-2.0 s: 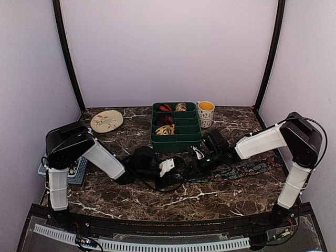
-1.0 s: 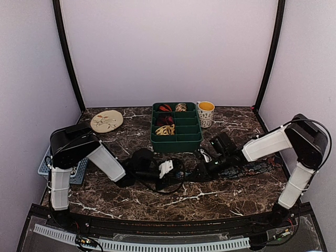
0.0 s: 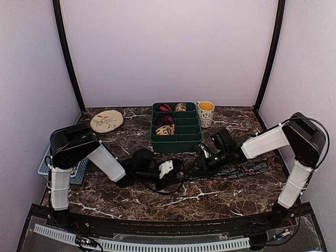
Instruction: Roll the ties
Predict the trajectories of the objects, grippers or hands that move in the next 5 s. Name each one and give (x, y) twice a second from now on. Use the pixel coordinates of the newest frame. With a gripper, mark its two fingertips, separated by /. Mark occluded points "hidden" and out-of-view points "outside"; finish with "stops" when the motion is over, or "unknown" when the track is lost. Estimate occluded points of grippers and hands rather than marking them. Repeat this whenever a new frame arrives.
left gripper: (182, 180)/(183, 170) (182, 180)/(183, 170) (181, 185)/(183, 167) (183, 183)/(185, 171) (181, 181)/(183, 171) (180, 181)/(182, 171) (180, 183)/(183, 170) (183, 187)/(187, 169) (187, 182)/(189, 170) stops
right gripper: (187, 176)/(186, 172) (187, 173)/(185, 170) (187, 177)/(186, 174) (189, 176)/(188, 173) (190, 167)/(187, 162) (184, 174)/(182, 168) (184, 176)/(183, 172) (187, 177)/(186, 173) (189, 176)/(188, 172) (192, 177)/(191, 174) (193, 178)/(192, 175)

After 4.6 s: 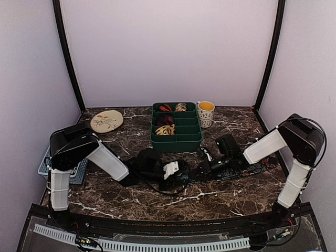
right gripper: (192, 178)/(191, 175) (193, 178)/(192, 175) (193, 178)/(192, 175) (192, 176)/(190, 172) (189, 176)/(188, 172) (191, 177)/(190, 174) (194, 178)/(193, 175) (195, 176)/(193, 172) (193, 173)/(191, 167) stops

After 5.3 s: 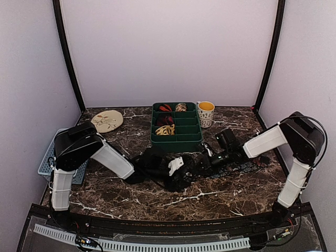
dark floral tie: (229, 170) (229, 170) (227, 169) (220, 170) (219, 170) (219, 170) (219, 170) (219, 170) (219, 170) (216, 170) (215, 170)
left gripper: (189, 184)/(193, 167) (191, 183)/(192, 166) (193, 178)/(193, 167) (187, 177)/(188, 167) (186, 177)/(187, 167) (185, 178)/(186, 168) (184, 181)/(185, 168) (184, 188)/(184, 167) (192, 178)/(191, 165) (188, 176)/(189, 166) (187, 177)/(189, 166)

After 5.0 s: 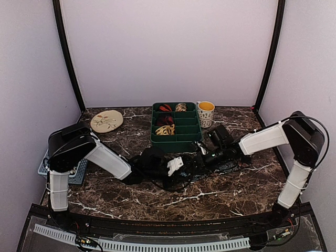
dark floral tie: (215, 170) (215, 170) (214, 170) (210, 170) (206, 170) (206, 170) (206, 170) (206, 170) (204, 171) (203, 172) (204, 175)
left gripper: (187, 177)/(189, 166) (183, 184)/(186, 164) (189, 182)/(188, 163) (187, 178)/(187, 165) (183, 177)/(184, 166) (183, 177)/(184, 166) (181, 182)/(180, 162) (186, 179)/(186, 163) (186, 177)/(185, 165) (182, 178)/(182, 166) (182, 179)/(182, 167)
right gripper: (190, 170)/(188, 165) (191, 173)/(190, 170) (195, 174)/(193, 171) (193, 174)/(192, 170) (189, 172)/(187, 167) (187, 171)/(185, 167) (190, 174)/(189, 171) (193, 174)/(192, 171) (201, 170)/(198, 167) (206, 169)/(204, 166) (203, 172)/(200, 168)

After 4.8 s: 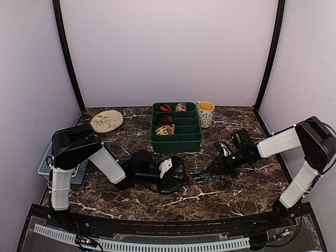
left gripper: (182, 179)/(182, 167) (182, 179)/(183, 167) (183, 180)/(184, 167) (183, 182)/(184, 167) (184, 186)/(185, 164) (191, 181)/(189, 163) (196, 179)/(195, 166) (194, 178)/(194, 165) (191, 181)/(193, 165) (194, 181)/(195, 164) (197, 180)/(196, 167)
right gripper: (209, 172)/(206, 169) (196, 173)/(194, 167) (187, 173)/(184, 167) (186, 174)/(184, 169) (191, 176)/(190, 172) (197, 176)/(196, 172) (200, 174)/(198, 169) (198, 173)/(196, 168) (198, 173)/(196, 169) (201, 174)/(200, 171) (202, 173)/(201, 170)

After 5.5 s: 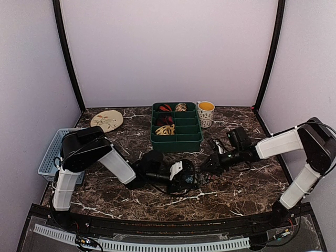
left gripper: (192, 185)/(193, 173) (191, 186)/(191, 172) (188, 179)/(186, 165) (188, 180)/(188, 167) (188, 180)/(188, 167) (187, 180)/(188, 167) (186, 181)/(188, 166) (188, 182)/(189, 164) (193, 180)/(192, 164) (196, 177)/(195, 164) (196, 177)/(195, 164)
right gripper: (202, 171)/(200, 167) (198, 176)/(196, 174) (197, 176)/(196, 174) (195, 175)/(194, 172) (194, 172)/(192, 167) (192, 173)/(190, 167) (192, 174)/(191, 169) (194, 174)/(193, 171) (198, 175)/(197, 172) (200, 173)/(198, 170) (200, 170)/(197, 165)

